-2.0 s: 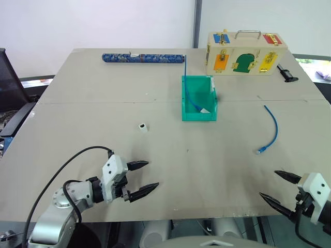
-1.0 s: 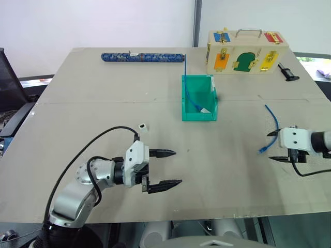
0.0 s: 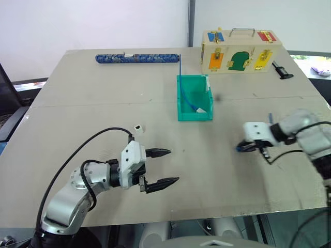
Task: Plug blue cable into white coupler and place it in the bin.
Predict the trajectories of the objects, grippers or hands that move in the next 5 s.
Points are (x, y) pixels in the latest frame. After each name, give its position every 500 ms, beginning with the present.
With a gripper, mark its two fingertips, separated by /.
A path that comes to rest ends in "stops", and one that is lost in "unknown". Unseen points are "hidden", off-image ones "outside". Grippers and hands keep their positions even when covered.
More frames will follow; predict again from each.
blue network cable: (262, 137) (219, 130) (222, 130) (222, 130) (223, 130) (233, 129) (246, 126) (245, 127) (247, 125) (251, 126) (253, 119)
left gripper: (172, 151)/(179, 178) (156, 147)/(164, 171) (173, 135)/(181, 156) (184, 131)/(192, 148) (194, 134)/(198, 144) (201, 136)/(203, 139) (209, 131)/(210, 135) (208, 132)/(209, 136) (208, 131)/(209, 137) (178, 108)/(186, 122) (137, 105)/(149, 117)
right gripper: (236, 147)/(238, 150) (194, 137)/(195, 141) (205, 127)/(204, 152) (232, 140)/(219, 165) (241, 145)/(222, 163) (231, 142)/(215, 151) (216, 133)/(210, 134) (214, 131)/(208, 132) (214, 130)/(210, 131) (217, 131)/(214, 132) (219, 127)/(215, 127)

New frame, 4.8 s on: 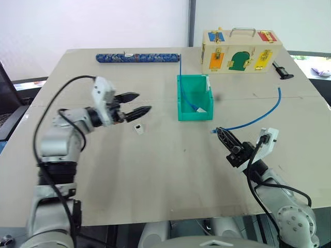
blue network cable: (254, 120) (252, 117) (250, 120) (270, 109) (236, 92) (204, 100) (193, 105) (189, 108) (184, 109) (179, 108) (166, 61)
white coupler: (139, 129) (140, 129) (140, 129) (163, 134) (192, 141) (199, 143) (200, 144) (200, 144) (198, 145) (195, 144) (193, 104)
left gripper: (140, 95)/(152, 106) (134, 121)/(145, 133) (140, 125)/(147, 132) (165, 132)/(169, 137) (193, 139)/(196, 145) (200, 142)/(203, 148) (201, 142)/(204, 148) (201, 143)/(204, 149) (199, 144)/(202, 149) (196, 143)/(199, 148) (196, 106)/(199, 110)
right gripper: (220, 128)/(216, 128) (218, 125)/(214, 126) (217, 128)/(214, 129) (232, 123)/(229, 125) (213, 124)/(211, 128) (201, 132)/(200, 137) (199, 135)/(199, 140) (199, 136)/(199, 141) (197, 137)/(197, 142) (208, 120)/(201, 137) (239, 118)/(219, 139)

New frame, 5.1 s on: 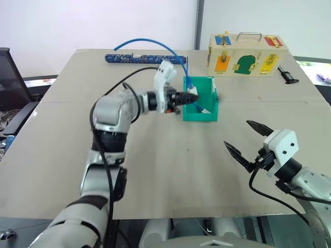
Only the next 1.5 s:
blue network cable: (163, 46) (181, 79) stops
white coupler: (192, 91) (205, 94) (205, 97) (205, 97)
left gripper: (196, 95)/(199, 98) (212, 88)/(214, 91) (180, 103)/(193, 110) (158, 129)/(168, 146)
right gripper: (246, 121)/(223, 141) (256, 125)/(229, 141) (258, 125)/(232, 142) (265, 137)/(243, 154)

